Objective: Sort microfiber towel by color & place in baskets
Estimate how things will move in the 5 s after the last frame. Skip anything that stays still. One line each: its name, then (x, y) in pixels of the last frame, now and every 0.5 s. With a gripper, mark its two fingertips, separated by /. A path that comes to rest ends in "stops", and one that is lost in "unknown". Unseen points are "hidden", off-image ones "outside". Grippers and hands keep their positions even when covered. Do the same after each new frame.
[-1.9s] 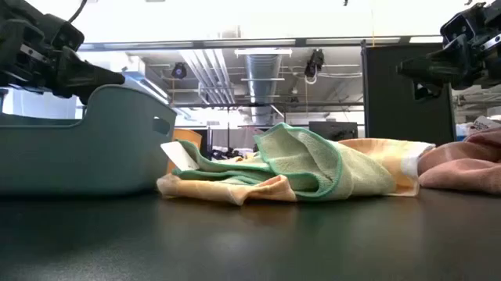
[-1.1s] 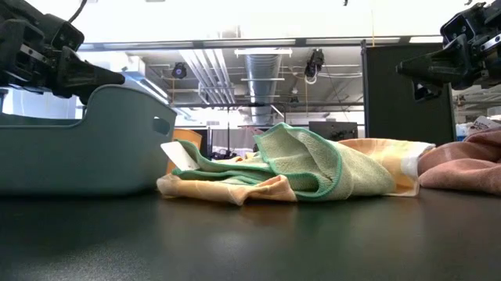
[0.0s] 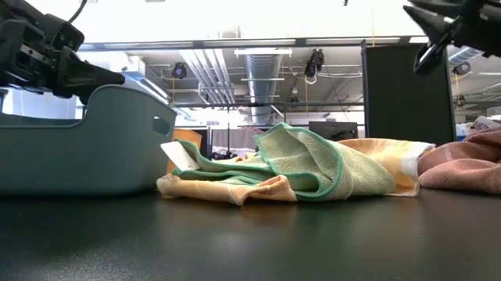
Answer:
pale green towel with teal trim: (296, 165) (296, 165) (296, 165) (288, 167) (289, 128) (262, 83) (262, 84) (271, 96) (283, 119) (296, 158) (299, 161)
left gripper: (124, 79)/(123, 80) (124, 79)/(123, 80) (124, 79)/(123, 80) (124, 37)/(122, 40) (116, 16)/(114, 21) (146, 21)/(143, 25) (185, 40)/(179, 46) (223, 61)/(214, 70) (250, 88)/(242, 99) (260, 122)/(254, 132) (286, 153)/(273, 158)
right gripper: (409, 0)/(403, 8) (389, 55)/(384, 74) (315, 113)/(318, 126) (315, 161)/(319, 164) (292, 72)/(296, 74) outside outside outside (265, 33)/(269, 35) (302, 117)/(301, 116) (323, 92)/(318, 89)

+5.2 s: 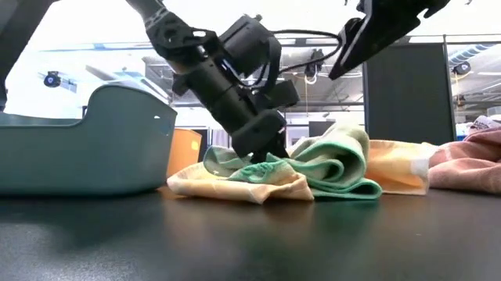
pale green towel with teal trim: (301, 162) (283, 75) (138, 39) (132, 46) (126, 52) (103, 55) (65, 78) (45, 113) (50, 134) (55, 142) (55, 142)
orange checked towel: (308, 172) (313, 160) (280, 144) (286, 151) (291, 157) (324, 165) (353, 167) stops
left gripper: (288, 169)/(274, 172) (287, 41)/(280, 44) (149, 0)/(144, 0) (139, 8)/(134, 8) (129, 16)/(124, 16) (105, 16)/(100, 17) (76, 45)/(70, 44) (73, 99)/(73, 95) (80, 96)/(84, 92) outside outside
right gripper: (332, 79)/(329, 76) (343, 61)/(339, 59) (334, 74)/(331, 71) (329, 120)/(329, 119) (324, 166)/(328, 166) (338, 171)/(339, 170) (338, 138)/(335, 135) (313, 93)/(307, 86) (310, 56)/(306, 61) (318, 24)/(311, 44) (320, 8)/(309, 34)

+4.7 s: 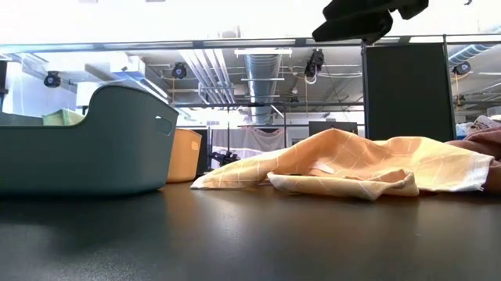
lime green towel: hidden hidden hidden hidden hidden hidden hidden hidden (59, 48) (62, 39) (72, 61)
mustard orange towel: hidden hidden hidden hidden hidden hidden hidden hidden (18, 155) (23, 147) (23, 146)
right gripper: (323, 12)/(312, 35) (318, 5)/(307, 33) (315, 19)/(306, 44) (311, 29)/(304, 51) (307, 35)/(302, 56) (307, 43)/(301, 62) (305, 44)/(301, 63) (304, 42)/(301, 64) (302, 44)/(299, 67) (299, 47)/(298, 67) (298, 46)/(298, 68)

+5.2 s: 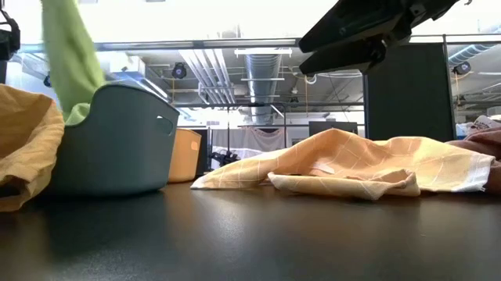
lime green towel: (72, 70) (49, 105) (58, 121) (58, 122) (58, 122) (58, 127) stops
mustard orange towel: (23, 146) (23, 146) (23, 146) (23, 146) (23, 146) (23, 146) (23, 146) (23, 146) (26, 162) (30, 155) (53, 125)
left gripper: outside (14, 82)/(31, 78) (16, 142)/(31, 139) (17, 134)/(30, 132) (54, 98)/(60, 96) (49, 139)/(56, 136) (54, 93)/(59, 91) outside outside outside outside
right gripper: (298, 45)/(298, 68) (297, 44)/(297, 68) (290, 44)/(294, 68) (290, 44)/(294, 68) (290, 44)/(294, 68) (291, 43)/(294, 68) (295, 39)/(297, 68) (295, 39)/(297, 69) (299, 33)/(301, 68) (297, 31)/(298, 64) (289, 35)/(291, 62)

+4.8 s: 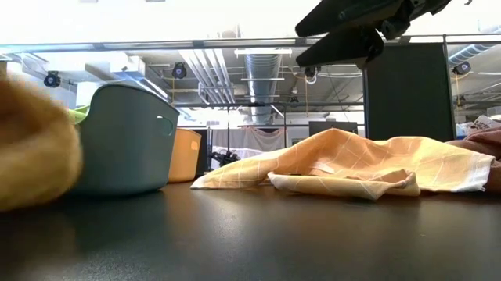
orange checked towel: (352, 165) (352, 165) (352, 165) (352, 165) (352, 165) (352, 165) (352, 165) (352, 165) (354, 168) (318, 153) (294, 133)
mustard orange towel: (33, 147) (82, 92) (121, 48) hidden hidden hidden hidden hidden hidden hidden hidden
left gripper: outside outside (102, 30)/(110, 30) (129, 97)/(137, 97) (147, 140)/(155, 139) (152, 147)/(161, 146) (158, 155)/(167, 153) (148, 120)/(159, 117) (168, 64)/(144, 68) (173, 33)/(170, 45) (191, 26)/(190, 36)
right gripper: (295, 30)/(296, 61) (279, 42)/(284, 63) (267, 51)/(275, 65) (269, 55)/(276, 68) (273, 62)/(279, 74) (280, 74)/(286, 85) (287, 86)/(294, 96) (319, 126)/(323, 130) (323, 164)/(328, 166) (288, 122)/(293, 123) outside

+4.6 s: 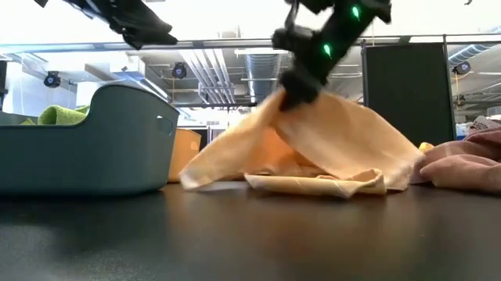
orange checked towel: (309, 148) (290, 129) (272, 110) (257, 101) (256, 127) (255, 153) (253, 169) (256, 149) (227, 121) (174, 99) (147, 99)
left gripper: (172, 28)/(177, 41) (195, 25)/(193, 35) (218, 22)/(210, 29) (236, 30)/(226, 33) (236, 80)/(238, 80) (235, 130)/(250, 126) (236, 159)/(248, 156) (241, 123)/(247, 121) (216, 87)/(219, 85) (168, 74)/(172, 72) (148, 94)/(151, 93)
right gripper: (279, 109)/(284, 111) outside outside outside outside (330, 83)/(326, 80) (330, 57)/(326, 54) (327, 26)/(323, 22) (325, 16)/(321, 12) stops

